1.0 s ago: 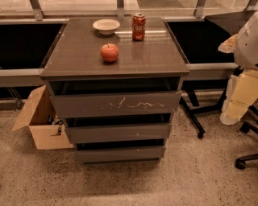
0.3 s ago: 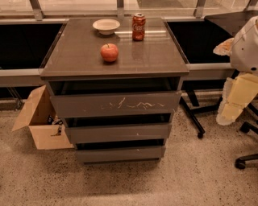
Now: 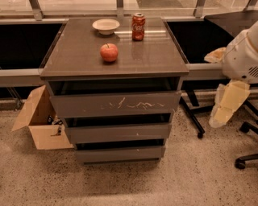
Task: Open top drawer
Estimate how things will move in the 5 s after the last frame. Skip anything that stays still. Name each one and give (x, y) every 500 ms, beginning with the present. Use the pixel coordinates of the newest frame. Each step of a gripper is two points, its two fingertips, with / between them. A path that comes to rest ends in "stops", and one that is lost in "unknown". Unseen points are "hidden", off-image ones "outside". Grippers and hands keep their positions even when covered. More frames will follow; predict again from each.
robot gripper: (205, 59)/(214, 126) (185, 74)/(196, 131) (177, 79)/(189, 133) (166, 87)/(180, 134) (158, 94)/(170, 136) (157, 93)/(169, 133) (153, 89)/(165, 130) (152, 88)/(164, 127) (150, 86)/(160, 125) (149, 88)/(158, 123) (148, 91)/(153, 117)

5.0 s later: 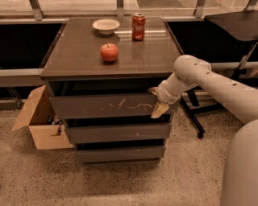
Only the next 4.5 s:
gray scratched drawer: (115, 101) (115, 106) (115, 107) (115, 107) (115, 107) (115, 110) (115, 117) stops
robot gripper: (148, 91)/(153, 117) (148, 94)/(153, 112) (148, 85)/(160, 124) (146, 89)/(159, 128) (141, 99)/(156, 137) (140, 106)/(148, 134) (139, 119)/(142, 128) (137, 117)/(144, 132) (134, 116)/(146, 136) (136, 100)/(158, 138)

